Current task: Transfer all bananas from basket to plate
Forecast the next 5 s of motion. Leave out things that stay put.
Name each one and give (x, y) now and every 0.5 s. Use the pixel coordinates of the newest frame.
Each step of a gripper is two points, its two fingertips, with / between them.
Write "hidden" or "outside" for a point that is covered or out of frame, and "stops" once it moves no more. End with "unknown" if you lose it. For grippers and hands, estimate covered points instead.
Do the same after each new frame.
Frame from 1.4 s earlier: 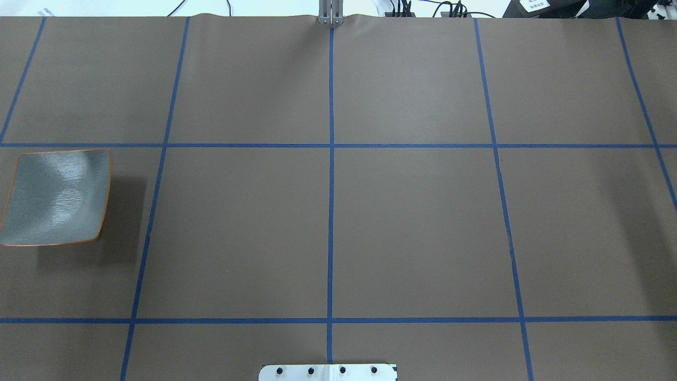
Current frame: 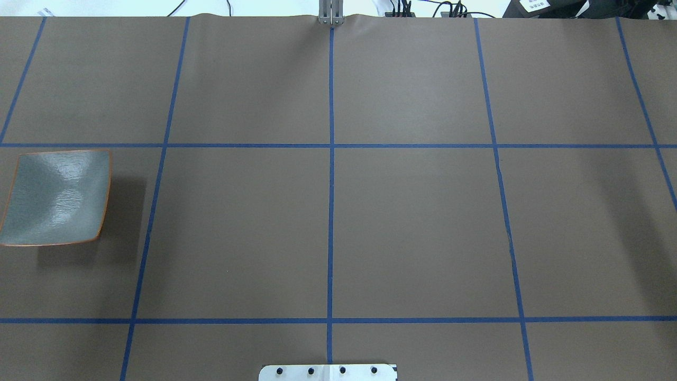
long yellow banana: hidden hidden hidden hidden hidden hidden hidden hidden (584, 109) (492, 111) (396, 125)
robot's right gripper: outside outside outside outside outside outside outside outside (606, 128)/(617, 116) (480, 126)/(495, 117) (380, 140)/(398, 133)

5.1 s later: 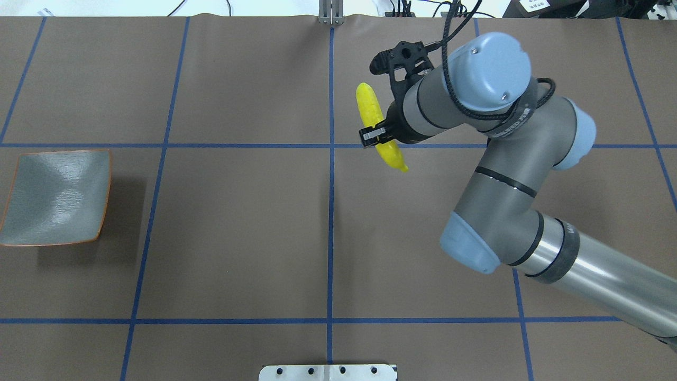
long yellow banana: (380, 128) (326, 127) (272, 125) (238, 119) (223, 122) (214, 124) (211, 125) (206, 127) (200, 130) (184, 136) (129, 154)
robot's left gripper: outside outside (60, 72)/(93, 50) (144, 81)/(178, 60) (162, 88)/(197, 68) (177, 96)/(211, 77) (187, 102)/(219, 86) (201, 101)/(215, 94) (196, 102)/(210, 95) (173, 103)/(186, 96) (99, 115)/(111, 110)
robot's right gripper: (366, 142)/(385, 136) (302, 144)/(321, 137) (260, 137)/(280, 131) (234, 147)/(254, 139) (216, 151)/(238, 143) (205, 149)/(227, 141) (196, 146)/(219, 138) (198, 145)/(220, 138) (199, 146)/(240, 133) (249, 138)/(296, 125) (323, 120)/(368, 109)

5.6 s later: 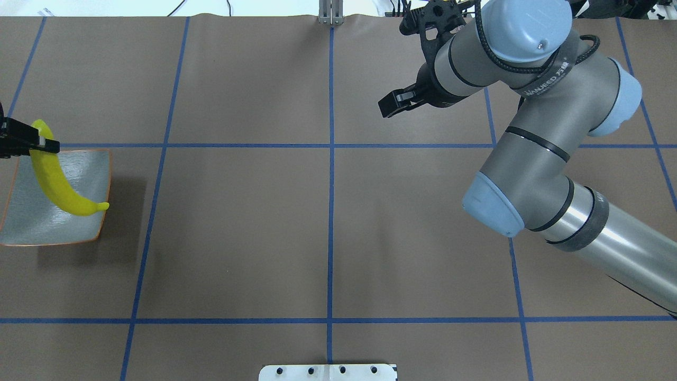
long yellow banana: (58, 178) (43, 195) (41, 187) (44, 187) (43, 197) (44, 200) stops
robot's left gripper: (47, 151)/(58, 146) (35, 172)/(45, 168) (28, 163)/(38, 156) (26, 163)/(39, 155) (22, 162)/(40, 152) (12, 152)/(33, 140) outside/(21, 123) outside/(21, 105) outside outside outside
robot's right gripper: (388, 112)/(429, 98) (407, 107)/(447, 91) (412, 105)/(452, 89) (412, 105)/(453, 89) (413, 105)/(453, 88) (420, 104)/(460, 88) (500, 100)/(536, 80) (618, 109)/(653, 87) outside outside outside

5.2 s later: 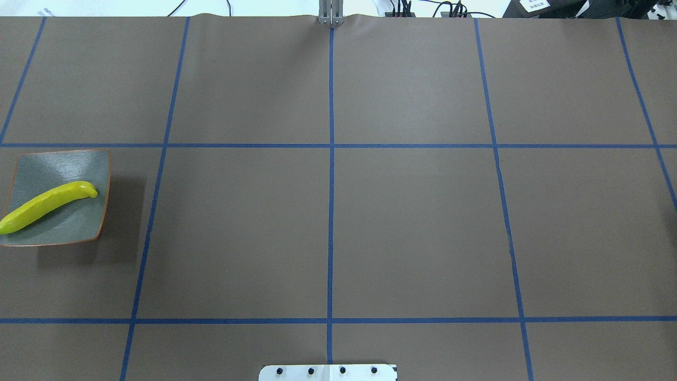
dark-tipped yellow banana: hidden hidden hidden hidden hidden hidden hidden (607, 96) (468, 92) (369, 94) (289, 98)
robot's left gripper: outside outside outside outside outside outside outside outside outside/(26, 77) (61, 62)/(91, 44) (144, 64)/(174, 33)
robot's right gripper: outside outside outside outside outside outside outside (590, 93)/(609, 90) (444, 84)/(463, 85) (350, 83)/(371, 86) (273, 93)/(295, 97)

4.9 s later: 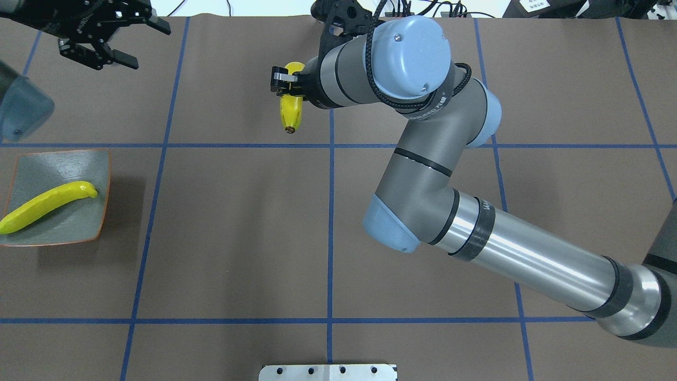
dark-tipped yellow banana: (292, 97) (259, 105) (234, 104) (229, 102) (226, 102) (223, 103) (223, 103) (214, 105) (204, 109) (158, 121) (74, 143)
robot's left gripper: (137, 63)/(167, 32) (169, 65)/(199, 32) (192, 81)/(222, 46) (207, 96)/(238, 62) (210, 95)/(240, 62) (215, 92)/(242, 62) (219, 92)/(242, 66) (225, 89)/(240, 72) (219, 89)/(234, 73) (168, 103)/(183, 90) (83, 125)/(98, 121)
robot's right gripper: (279, 91)/(301, 96) (240, 101)/(263, 106) (219, 96)/(244, 102) (213, 91)/(238, 97) (211, 95)/(236, 101) (209, 95)/(233, 101) (208, 95)/(233, 101) (207, 95)/(239, 102) (229, 91)/(277, 103) (300, 102)/(342, 111) (371, 107)/(412, 106)

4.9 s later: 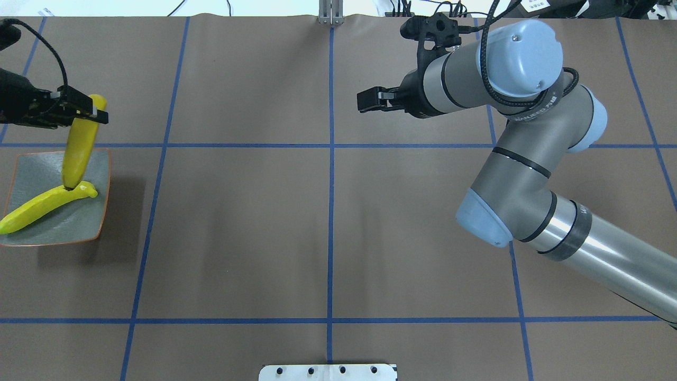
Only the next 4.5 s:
dark-tipped yellow banana: (81, 142) (34, 146) (26, 153) (42, 171) (53, 182) stops
robot's left gripper: (91, 123)/(106, 118) (39, 128)/(56, 132) (34, 137)/(50, 145) (51, 155)/(66, 164) (42, 150)/(71, 169) (41, 145)/(71, 164) (42, 142)/(73, 161) (43, 141)/(74, 160) stops
robot's right gripper: (364, 107)/(404, 107) (448, 98)/(486, 90) (520, 88)/(556, 75) (538, 84)/(574, 72) (540, 83)/(576, 71) (584, 95)/(620, 83) outside outside outside outside

